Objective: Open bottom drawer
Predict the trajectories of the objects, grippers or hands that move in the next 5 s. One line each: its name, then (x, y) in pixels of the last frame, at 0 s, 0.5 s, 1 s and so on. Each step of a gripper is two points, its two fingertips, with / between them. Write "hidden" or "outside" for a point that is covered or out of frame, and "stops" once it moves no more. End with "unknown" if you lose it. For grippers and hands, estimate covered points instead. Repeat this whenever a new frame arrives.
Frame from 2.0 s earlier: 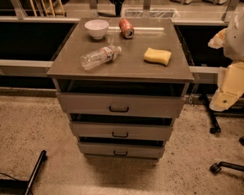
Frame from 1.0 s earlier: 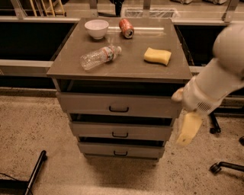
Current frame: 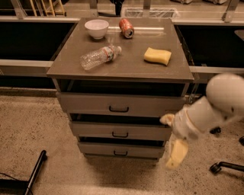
robot gripper with yellow fingers: (161, 120)/(168, 168) (154, 137)/(160, 183) (151, 137)/(159, 183) (147, 148)/(152, 191) (144, 158)/(144, 193) (146, 155)/(145, 191) (149, 152)/(147, 187) (150, 149)/(150, 184) (148, 147)/(149, 182) (147, 145)/(147, 176) (149, 142)/(148, 171)

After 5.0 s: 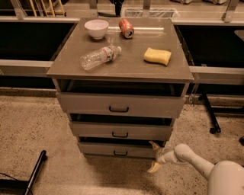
gray drawer with black handle: (121, 148) (121, 148) (121, 148) (121, 148) (120, 149) (120, 150) (120, 152) (120, 152) (120, 153) (119, 154) (119, 155)
robot gripper with yellow fingers: (149, 142)/(148, 171) (149, 142)/(148, 167) (151, 141)/(149, 167) (150, 143)/(148, 167) (149, 146)/(148, 168) (147, 149)/(147, 170) (143, 152)/(146, 174) (145, 147)/(147, 177) (145, 149)/(147, 176) (146, 154)/(147, 173) (146, 158)/(147, 171)

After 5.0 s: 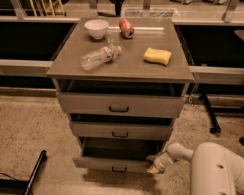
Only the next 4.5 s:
gray drawer with black handle: (119, 155) (119, 158) (119, 157) (119, 157) (119, 158) (119, 159) (119, 161) (119, 164) stops
robot gripper with yellow fingers: (146, 158)/(147, 171) (146, 165)/(147, 175) (147, 160)/(147, 176) (147, 158)/(148, 178) (148, 162)/(148, 181) (148, 166)/(148, 184) (148, 171)/(147, 184) (147, 176)/(148, 189) (146, 178)/(152, 193) (145, 170)/(156, 193)

